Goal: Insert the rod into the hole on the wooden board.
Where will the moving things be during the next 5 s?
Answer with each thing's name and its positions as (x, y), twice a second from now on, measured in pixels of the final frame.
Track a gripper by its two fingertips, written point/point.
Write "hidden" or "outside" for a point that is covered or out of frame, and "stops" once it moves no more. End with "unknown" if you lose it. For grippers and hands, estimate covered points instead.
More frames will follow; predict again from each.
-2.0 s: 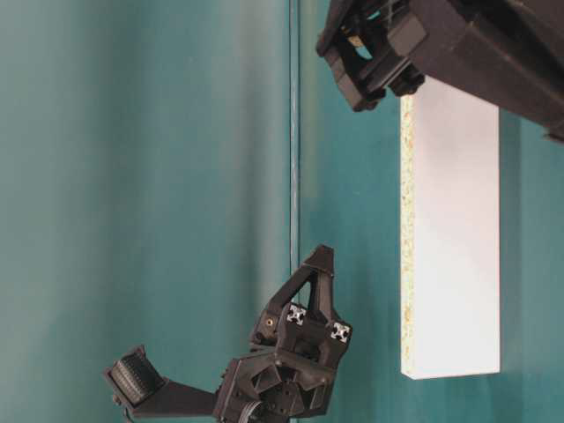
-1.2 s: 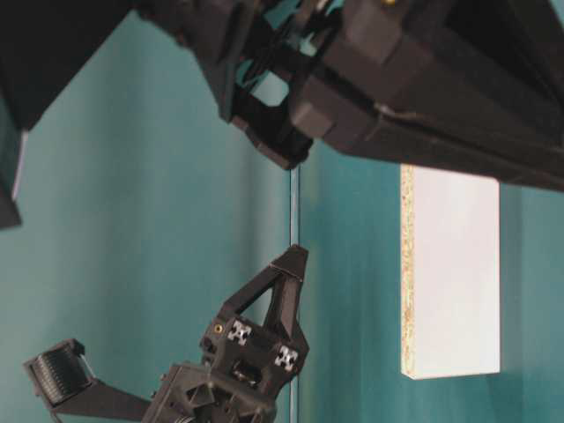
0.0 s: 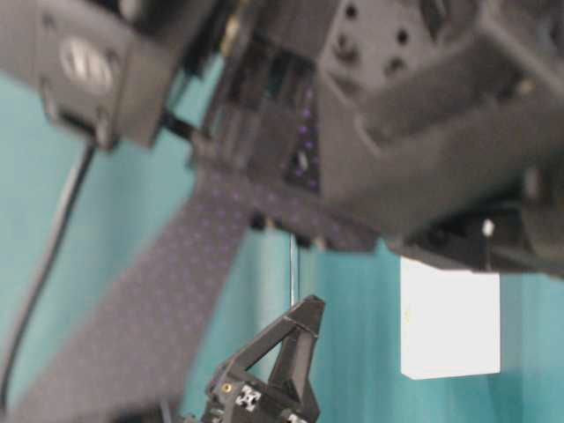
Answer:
left gripper: (321, 300)/(314, 296) (324, 313)/(317, 309) (325, 317)/(318, 313) (325, 317)/(318, 314) (326, 318)/(319, 315) (327, 318)/(320, 315) (328, 318)/(321, 315) (332, 319)/(325, 316) (336, 321)/(329, 317) (342, 322)/(335, 318) (349, 326)/(341, 321)

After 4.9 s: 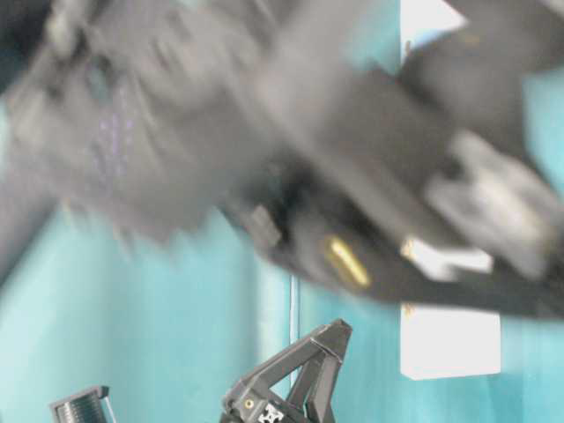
wooden dowel rod: hidden (493, 155) (371, 79) (328, 55) (322, 52) (322, 50) (346, 59) (353, 61) (347, 68) (341, 75) (342, 75)
left gripper: (348, 325)/(340, 320) (354, 329)/(346, 323) (356, 330)/(348, 323) (357, 330)/(349, 324) (357, 330)/(349, 324) (357, 330)/(349, 324) (357, 330)/(349, 324) (312, 326)/(305, 321) (325, 356)/(308, 344) (377, 376)/(349, 359) (441, 345)/(399, 334)
right gripper: outside (492, 191)/(464, 202) (362, 104)/(348, 115) (314, 76)/(302, 85) (308, 67)/(297, 75) (308, 62)/(297, 69) (331, 71)/(319, 78) (338, 73)/(326, 80) (332, 80)/(319, 87) (326, 87)/(312, 94) (326, 87)/(313, 94)

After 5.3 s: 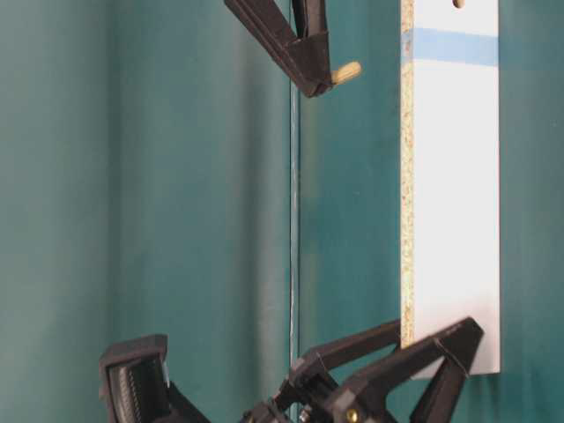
wooden dowel rod: (343, 75) (344, 74) (351, 72) (359, 68) (369, 59) (386, 53) (390, 56) (394, 57) (392, 55) (392, 50) (393, 46)
left gripper: (476, 324)/(425, 317) (470, 314)/(425, 311) (466, 313)/(433, 312) (463, 313)/(441, 314) stops
right gripper: (327, 86)/(314, 93) (328, 86)/(315, 93) (336, 84)/(323, 91) (344, 80)/(331, 87) (354, 72)/(341, 79) (370, 67)/(358, 74) (376, 70)/(363, 77) (382, 72)/(368, 80) (377, 65)/(364, 72) (378, 53)/(364, 62) (380, 42)/(366, 52)

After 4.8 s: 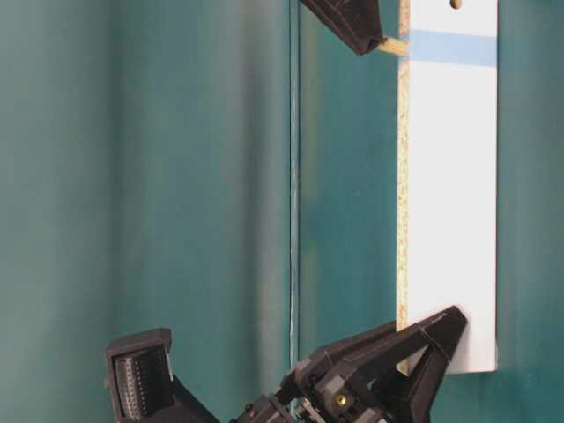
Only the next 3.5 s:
wooden dowel rod: (392, 46) (394, 47) (400, 47) (406, 50) stops
right gripper: (379, 41)/(365, 51) (381, 44)/(367, 54) (395, 46)/(380, 57) (406, 53)/(390, 64) (407, 54)/(391, 65) (406, 47)/(390, 59) (408, 46)/(391, 60) (361, 28)/(337, 54)

